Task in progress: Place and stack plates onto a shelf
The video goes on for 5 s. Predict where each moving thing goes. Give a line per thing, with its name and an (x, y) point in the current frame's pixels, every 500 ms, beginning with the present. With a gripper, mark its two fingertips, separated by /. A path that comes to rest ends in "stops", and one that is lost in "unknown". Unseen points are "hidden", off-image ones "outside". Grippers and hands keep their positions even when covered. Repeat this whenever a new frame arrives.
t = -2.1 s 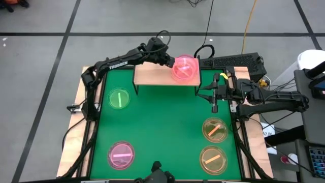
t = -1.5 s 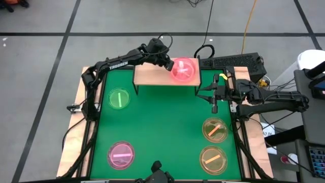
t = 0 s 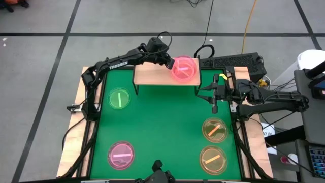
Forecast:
robot's left gripper: (174, 61)/(174, 61) (174, 61)/(174, 61) (174, 61)/(174, 61) (173, 61)/(174, 61) (173, 60)/(174, 61) (173, 60)/(175, 63) (173, 64)/(173, 68) (163, 70)/(164, 75) (160, 79)/(159, 86) (146, 82)/(145, 88) (141, 87)/(141, 92)
robot's right gripper: (197, 94)/(198, 89) (197, 94)/(198, 89) (197, 94)/(198, 89) (197, 94)/(198, 89) (197, 94)/(198, 89) (197, 94)/(198, 89) (197, 94)/(198, 89) (197, 94)/(198, 90) (197, 94)/(198, 90) (197, 95)/(197, 90) (200, 104)/(200, 100)

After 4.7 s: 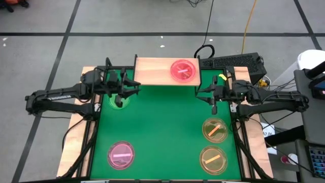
orange translucent plate: (215, 130) (215, 130) (215, 130) (215, 130) (215, 130) (212, 130) (205, 130) (204, 129) (203, 128) (202, 127) (201, 126)
robot's left gripper: (141, 84)/(140, 90) (142, 88)/(142, 93) (146, 93)/(146, 98) stops
robot's right gripper: (197, 96)/(197, 91) (203, 109)/(203, 106) (208, 119)/(208, 116) (206, 118)/(205, 114) (207, 120)/(206, 117) (206, 119)/(206, 119) (205, 118)/(205, 118) (198, 112)/(198, 112) (202, 116)/(202, 112) stops

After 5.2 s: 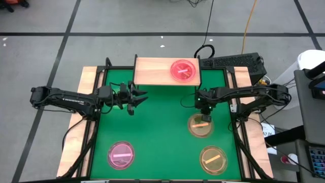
orange translucent plate: (201, 125) (188, 122) (186, 122) (185, 121) (185, 120) (184, 119) (184, 119) (184, 119) (183, 118) (180, 115) (170, 84)
robot's right gripper: (200, 113)/(200, 113) (178, 98)/(178, 98) (186, 123)/(185, 121) (191, 133)/(189, 128) (191, 133)/(189, 128) (189, 130)/(189, 130) (185, 123)/(185, 123) (188, 135)/(186, 130) (186, 129)/(186, 127) (185, 126)/(185, 126) (174, 95)/(174, 95)

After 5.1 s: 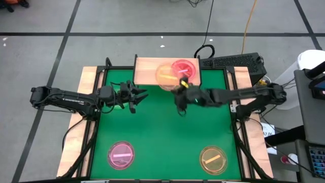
orange translucent plate: (169, 77) (155, 71) stops
green translucent plate: (119, 99) (119, 99) (119, 99) (119, 99) (119, 99) (119, 99) (119, 99) (119, 99) (121, 101) (124, 94) (134, 84)
robot's left gripper: (148, 90)/(148, 95) (146, 88)/(146, 93) (146, 88)/(146, 93) (146, 87)/(146, 92) (146, 87)/(147, 92) (130, 95)/(133, 98) (124, 104)/(128, 107) (124, 106)/(127, 109) (127, 108)/(127, 109) (130, 101)/(130, 101) (135, 89)/(135, 89)
robot's right gripper: (171, 89)/(171, 89) (156, 80)/(156, 80) (155, 79)/(155, 79) (154, 83)/(154, 80) (168, 95)/(167, 91) (190, 106)/(190, 102) (190, 110)/(190, 106) (190, 110)/(190, 106) (190, 110)/(190, 106) (190, 111)/(190, 106) (197, 106)/(197, 102)

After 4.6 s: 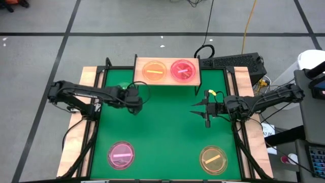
green translucent plate: (125, 93) (137, 81) (148, 70) (151, 70) (155, 70) (157, 70) (155, 69) (155, 69) stops
robot's left gripper: (132, 99)/(132, 99) (136, 87)/(136, 87) (150, 82)/(150, 82) (157, 79)/(157, 79) (156, 78)/(157, 79) (157, 78)/(157, 79) (156, 78)/(156, 78) (157, 77)/(157, 78) (157, 77)/(157, 78) (154, 76)/(155, 77) (156, 79)/(156, 79)
robot's right gripper: (190, 111)/(190, 106) (201, 104)/(201, 99) (225, 95)/(225, 89) (223, 96)/(223, 91) (209, 106)/(209, 101) (201, 116)/(201, 112) stops

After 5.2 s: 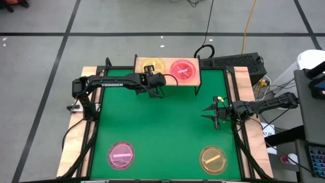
robot's left gripper: (156, 78)/(156, 79) (157, 78)/(157, 79) (156, 76)/(157, 81) (152, 78)/(153, 83) (151, 89)/(153, 94) (143, 96)/(143, 100) stops
robot's right gripper: (201, 116)/(201, 112) (201, 116)/(201, 112) (201, 116)/(201, 112) (201, 116)/(201, 112) (201, 116)/(201, 112) (202, 114)/(202, 110) (205, 117)/(204, 113) (204, 129)/(203, 125) (210, 137)/(209, 133) (211, 141)/(210, 138) (212, 147)/(211, 144)

